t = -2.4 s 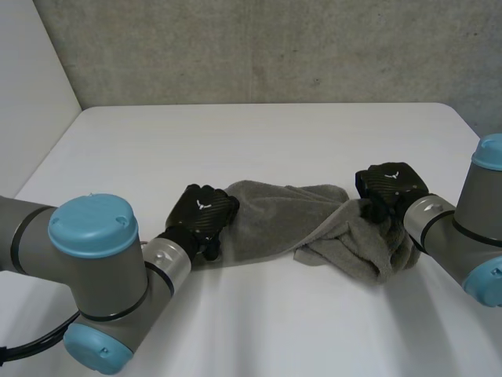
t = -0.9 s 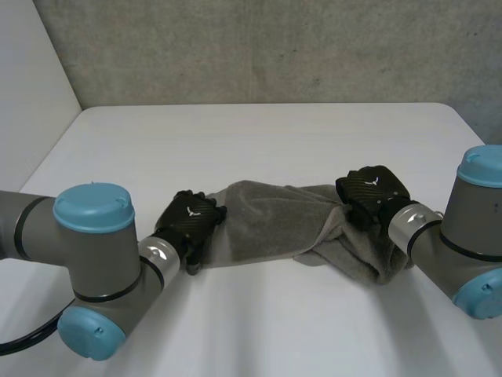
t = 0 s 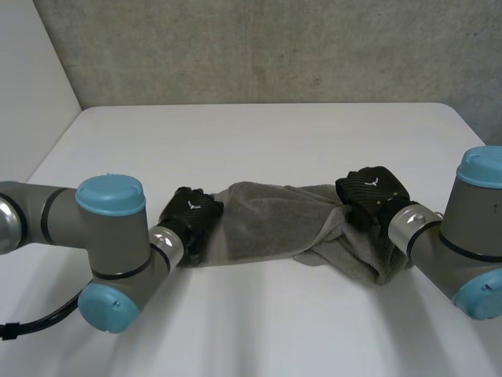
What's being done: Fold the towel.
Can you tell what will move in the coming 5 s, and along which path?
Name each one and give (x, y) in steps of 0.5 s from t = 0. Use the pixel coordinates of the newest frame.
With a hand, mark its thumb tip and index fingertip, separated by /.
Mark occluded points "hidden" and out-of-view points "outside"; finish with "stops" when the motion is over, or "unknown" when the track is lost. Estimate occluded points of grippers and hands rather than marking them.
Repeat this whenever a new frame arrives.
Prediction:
gray towel: (304, 229) (304, 229) (305, 228) (318, 223) (317, 214) (290, 203) (263, 191) (252, 187) (250, 187) (253, 197) (258, 213)
left hand: (193, 261)/(220, 210) (193, 263)/(221, 212) (196, 256)/(221, 213) (192, 230)/(215, 190) (181, 214)/(202, 174) (164, 214)/(182, 176) (147, 215)/(162, 178) (133, 221)/(148, 185) (126, 223)/(141, 187) (122, 220)/(136, 188) (119, 217)/(132, 191)
right hand: (351, 220)/(344, 203) (351, 220)/(344, 204) (351, 221)/(344, 204) (364, 194)/(354, 176) (367, 187)/(352, 165) (354, 218)/(329, 189) (341, 248)/(306, 213) (334, 239)/(286, 200) (311, 227)/(284, 202) (312, 232)/(290, 207) (336, 240)/(296, 193)

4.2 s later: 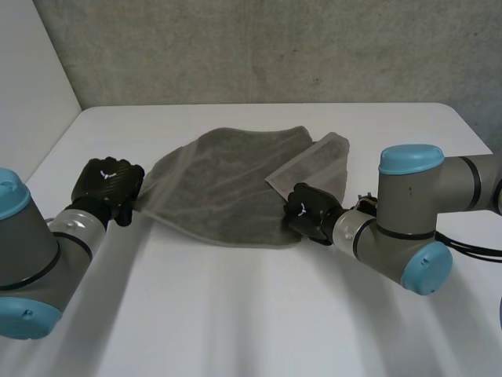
gray towel: (249, 187) (255, 204) (259, 217) (259, 217) (259, 216) (261, 210) (264, 166) (267, 121) (271, 77) (275, 181) (271, 213)
left hand: (124, 222)/(139, 186) (121, 219)/(134, 189) (119, 217)/(131, 192) (119, 217)/(132, 192) (118, 215)/(131, 191) (117, 209)/(130, 187) (93, 140)/(106, 125) (69, 72)/(81, 62) (45, 3)/(56, 0) (49, 146)/(59, 132) (73, 162)/(82, 151)
right hand: (297, 228)/(287, 214) (322, 236)/(293, 201) (338, 244)/(293, 196) (320, 250)/(276, 219) (310, 230)/(288, 214) (345, 198)/(330, 181) (393, 135)/(380, 121) (441, 71)/(430, 60) (489, 8)/(480, 0) (471, 126)/(457, 103) (462, 158)/(445, 135)

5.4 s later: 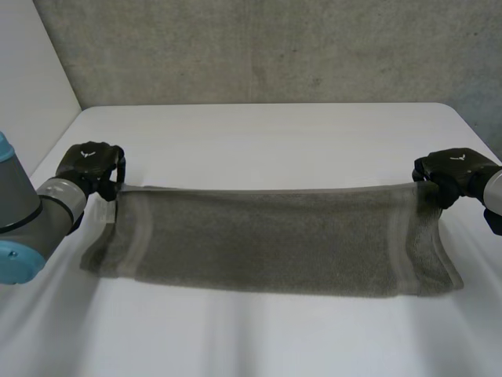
gray towel: (271, 240) (271, 244) (271, 244) (294, 246) (317, 248) (315, 251) (284, 258) (286, 262) (284, 258) (268, 262) (252, 265)
left hand: (112, 195)/(120, 185) (115, 202)/(122, 132) (131, 228)/(147, 156) (130, 225)/(146, 151) (128, 221)/(144, 147) (131, 210)/(144, 132) (139, 214)/(152, 136) (148, 221)/(164, 144) (148, 221)/(164, 143) (182, 233)/(198, 153) (215, 244)/(231, 163)
right hand: (437, 199)/(418, 178) (442, 203)/(412, 138) (447, 303)/(403, 237) (472, 272)/(447, 228) (496, 242)/(491, 218) (358, 207)/(328, 164) (273, 279)/(215, 227) (384, 295)/(350, 247) (361, 250)/(336, 208) (337, 252)/(307, 194) (312, 254)/(277, 180)

